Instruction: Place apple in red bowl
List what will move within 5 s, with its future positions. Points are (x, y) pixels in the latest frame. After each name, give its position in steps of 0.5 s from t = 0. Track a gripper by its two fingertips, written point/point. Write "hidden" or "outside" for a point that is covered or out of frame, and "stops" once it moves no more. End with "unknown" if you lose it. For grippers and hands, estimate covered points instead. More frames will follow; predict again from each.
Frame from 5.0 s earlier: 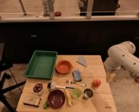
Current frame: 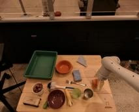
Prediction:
red apple: (96, 83) (94, 82) (92, 80) (90, 79) (88, 77) (86, 76) (84, 74) (82, 73) (80, 72) (78, 70) (76, 69)
robot's right gripper: (98, 90)/(94, 77) (98, 91)/(94, 78) (97, 90)/(94, 81) (94, 83)/(94, 82) (90, 80)/(90, 79) (87, 78)/(86, 77) (83, 75)/(83, 74) (80, 73)/(79, 72) (77, 71)/(77, 70) (76, 70)/(76, 69) (74, 69)/(74, 68)

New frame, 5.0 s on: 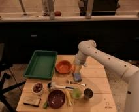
red apple: (76, 69) (75, 68) (74, 68) (74, 68) (73, 68) (73, 67) (72, 67) (71, 67) (71, 67) (70, 66) (70, 66)
robot's right gripper: (74, 69)/(74, 68) (72, 69)/(72, 68) (71, 68)/(70, 68) (69, 68)/(69, 67) (69, 68)/(68, 68) (68, 68)/(68, 67) stops

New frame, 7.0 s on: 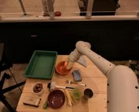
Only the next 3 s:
red apple: (68, 65) (67, 64) (66, 65) (66, 64) (66, 64) (66, 67) (62, 69)
robot's right gripper: (66, 65)/(66, 65) (66, 65)/(65, 64) (65, 65)/(65, 64) (65, 67)/(64, 63) (66, 70)/(64, 59) (67, 70)/(65, 59) (67, 70)/(65, 58)

